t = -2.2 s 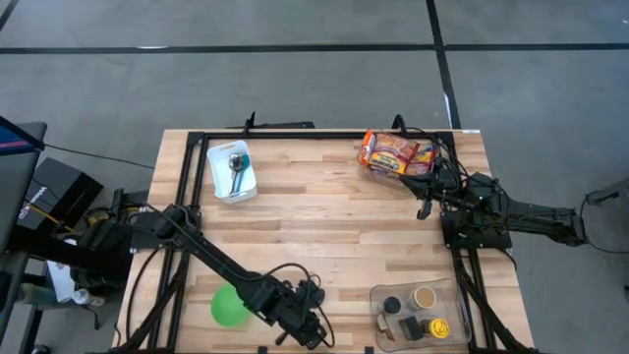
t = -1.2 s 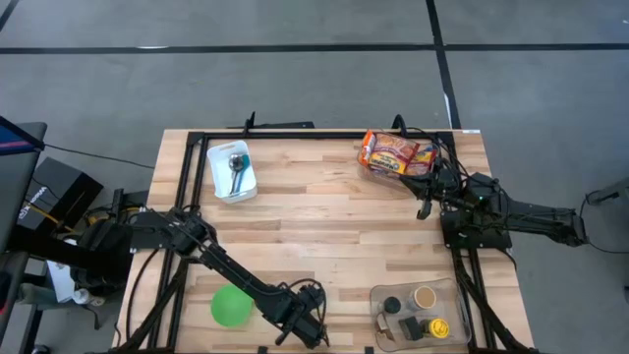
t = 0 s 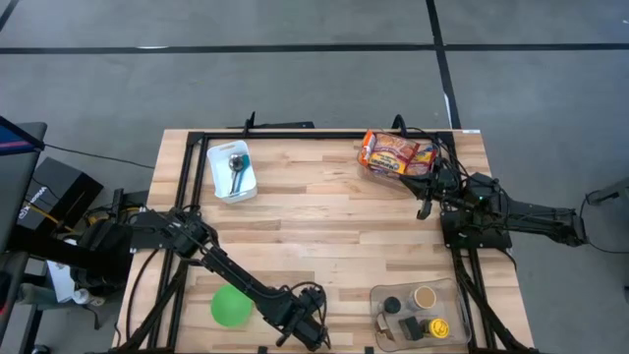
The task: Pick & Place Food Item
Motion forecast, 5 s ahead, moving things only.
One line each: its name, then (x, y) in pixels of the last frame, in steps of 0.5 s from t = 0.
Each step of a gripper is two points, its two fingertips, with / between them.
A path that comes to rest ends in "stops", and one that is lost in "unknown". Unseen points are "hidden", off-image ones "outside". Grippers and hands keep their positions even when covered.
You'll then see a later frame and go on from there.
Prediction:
metal spoon with dark handle: (305, 311) (305, 311) (305, 311) hidden hidden hidden hidden hidden hidden (296, 300) (293, 287)
robot's left gripper: (301, 317)/(306, 323) (299, 310)/(303, 316) (298, 309)/(302, 315) (296, 305)/(300, 311) (294, 302)/(299, 307) (293, 303)/(298, 309) (293, 304)/(296, 308) (294, 305)/(294, 306) (294, 305)/(294, 306) (292, 304)/(293, 305) (290, 287)/(291, 288)

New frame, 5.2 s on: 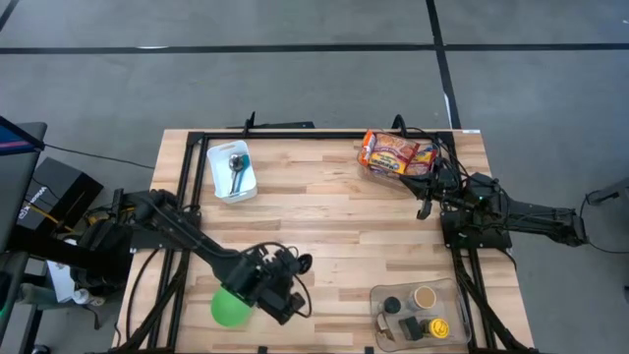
metal spoon with dark handle: (291, 278) (292, 268) (298, 231) (275, 165) (242, 134) (233, 142) (231, 157) (229, 169) (229, 172) stops
robot's left gripper: (289, 276)/(290, 277) (290, 260)/(291, 261) (298, 232)/(299, 233) (282, 161)/(282, 161) (241, 126)/(242, 126) (234, 138)/(235, 139) (232, 154)/(232, 155) (230, 166)/(231, 166) (229, 169)/(230, 170) (228, 169)/(232, 170) (235, 164)/(237, 165)

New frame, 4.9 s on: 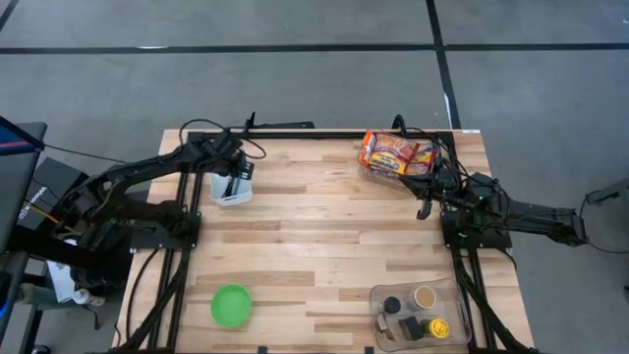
robot's left gripper: (233, 168)/(237, 169) (243, 140)/(243, 140) (253, 144)/(253, 144) (255, 144)/(255, 144) (250, 141)/(250, 141) (241, 150)/(241, 151) (213, 150)/(213, 150) (192, 151)/(192, 151) (187, 152)/(187, 152) (223, 161)/(223, 161) (239, 173)/(239, 173)

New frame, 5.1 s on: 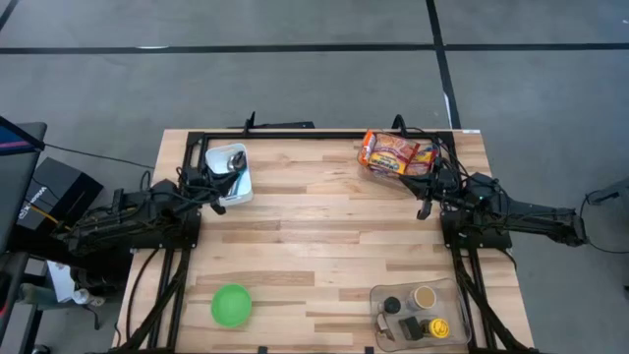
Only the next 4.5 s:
robot's right gripper: (399, 177)/(399, 177) (399, 177)/(399, 177) (399, 177)/(399, 177) (399, 180)/(399, 180) (406, 182)/(406, 182) (404, 181)/(404, 181) (395, 191)/(395, 191) stops

